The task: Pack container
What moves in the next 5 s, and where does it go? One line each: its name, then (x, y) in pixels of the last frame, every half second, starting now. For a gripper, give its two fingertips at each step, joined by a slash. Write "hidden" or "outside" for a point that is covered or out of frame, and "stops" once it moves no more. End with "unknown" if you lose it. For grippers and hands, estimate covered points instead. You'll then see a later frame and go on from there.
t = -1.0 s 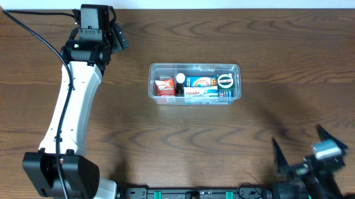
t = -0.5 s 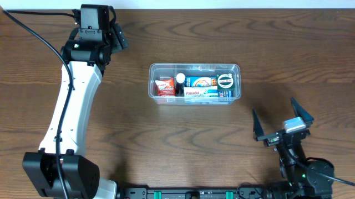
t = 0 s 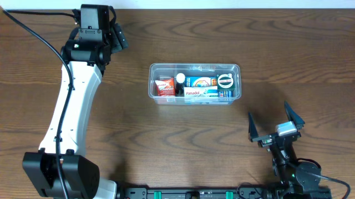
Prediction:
robot's left gripper: (87, 47)/(115, 36) (87, 47)/(115, 36) (87, 47)/(115, 36) (87, 47)/(115, 36) (87, 47)/(115, 36) (87, 47)/(115, 36) (87, 47)/(115, 36) (81, 51)/(110, 39) (78, 102)/(106, 88) (84, 118)/(109, 106) (86, 117)/(114, 109)

